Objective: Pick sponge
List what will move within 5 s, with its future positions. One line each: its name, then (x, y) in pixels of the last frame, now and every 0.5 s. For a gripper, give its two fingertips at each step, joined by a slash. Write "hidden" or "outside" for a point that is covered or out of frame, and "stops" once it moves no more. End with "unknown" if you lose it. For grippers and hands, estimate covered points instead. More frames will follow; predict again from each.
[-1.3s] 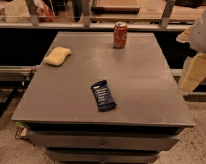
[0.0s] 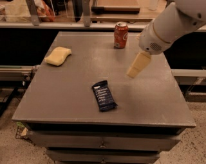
yellow sponge: (58, 56) (58, 56) (58, 56) (58, 56) (58, 56) (58, 56) (58, 56) (57, 56) (53, 57) (56, 56) (65, 48)
robot gripper: (129, 77)/(136, 37) (124, 75)/(133, 37) (112, 73)/(121, 37) (92, 71)/(104, 38) (76, 69)/(91, 39) (68, 68)/(83, 41) (60, 67)/(75, 43) (52, 67)/(68, 45) (46, 67)/(57, 51) (52, 64)/(58, 52) (63, 55)/(68, 44)

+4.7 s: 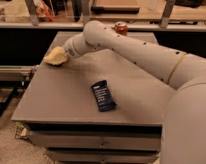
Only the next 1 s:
yellow sponge: (56, 56) (69, 46) (84, 40)
robot gripper: (54, 63)/(59, 52) (68, 53)/(72, 42) (81, 46)/(85, 35)

